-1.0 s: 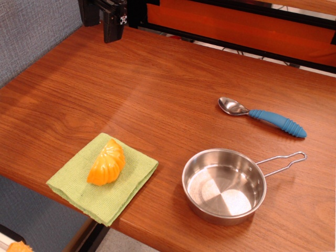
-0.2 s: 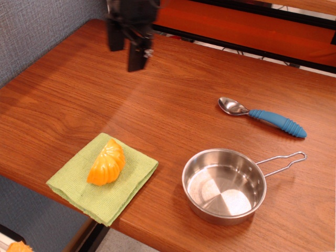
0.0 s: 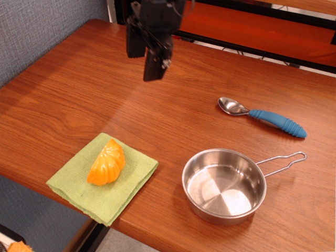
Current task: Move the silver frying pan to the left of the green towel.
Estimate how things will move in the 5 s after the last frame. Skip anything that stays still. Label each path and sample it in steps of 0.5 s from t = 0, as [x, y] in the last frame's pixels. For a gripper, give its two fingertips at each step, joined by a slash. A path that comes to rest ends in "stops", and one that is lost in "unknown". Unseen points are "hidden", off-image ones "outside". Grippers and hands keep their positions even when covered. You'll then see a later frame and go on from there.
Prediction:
silver frying pan: [226, 186] [226, 186] [226, 186] [226, 186] [225, 186] [217, 157] [178, 125] [139, 93] [99, 102] [81, 112] [71, 113]
black robot gripper: [135, 56]/[152, 79] [179, 100]/[194, 128] [201, 135]/[214, 167] [202, 151]/[213, 178] [198, 163]/[204, 168] [188, 135]/[194, 140] [148, 109]/[154, 113] [107, 82]/[114, 86] [67, 92]/[75, 96] [48, 105]/[56, 109] [44, 99]/[55, 106]

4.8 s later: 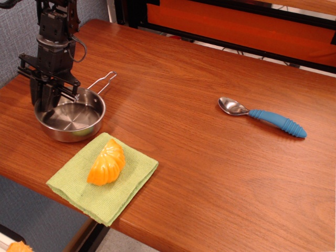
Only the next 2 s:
black robot gripper: [37, 106]/[45, 110] [55, 90]/[72, 100] [73, 73]/[98, 90] [117, 69]/[149, 89] [178, 73]/[214, 94]

